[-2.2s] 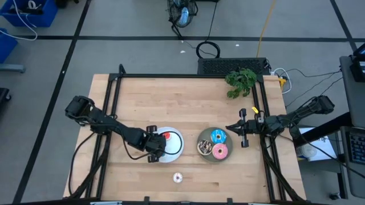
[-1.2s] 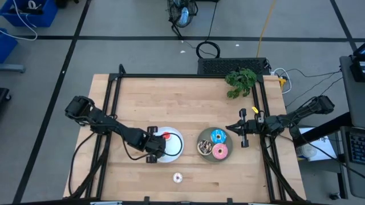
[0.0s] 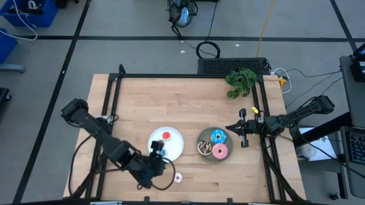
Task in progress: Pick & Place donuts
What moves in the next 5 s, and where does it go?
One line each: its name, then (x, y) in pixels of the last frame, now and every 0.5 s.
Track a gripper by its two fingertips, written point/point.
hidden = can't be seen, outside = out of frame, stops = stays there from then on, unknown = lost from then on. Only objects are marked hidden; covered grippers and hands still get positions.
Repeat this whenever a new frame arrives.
robot's left gripper: (168, 163)/(167, 167) (156, 157)/(155, 159) (154, 155)/(154, 156) (160, 155)/(160, 157) (174, 157)/(174, 158) (189, 168)/(188, 170) (185, 172)/(182, 180) (182, 172)/(178, 180) (182, 171)/(179, 179) (180, 170)/(177, 178) (176, 177)/(176, 177)

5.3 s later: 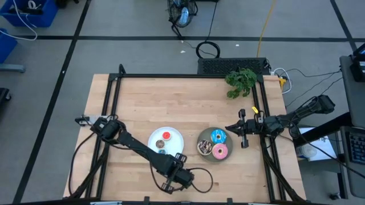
robot's left gripper: (177, 175)/(177, 175) (178, 149)/(178, 150) (176, 145)/(176, 145) (177, 141)/(175, 147) (174, 138)/(171, 144) (151, 124)/(151, 124) (143, 120)/(143, 121) (143, 122)/(143, 122) (144, 123)/(144, 123) (144, 117)/(144, 117) (146, 116)/(146, 116)

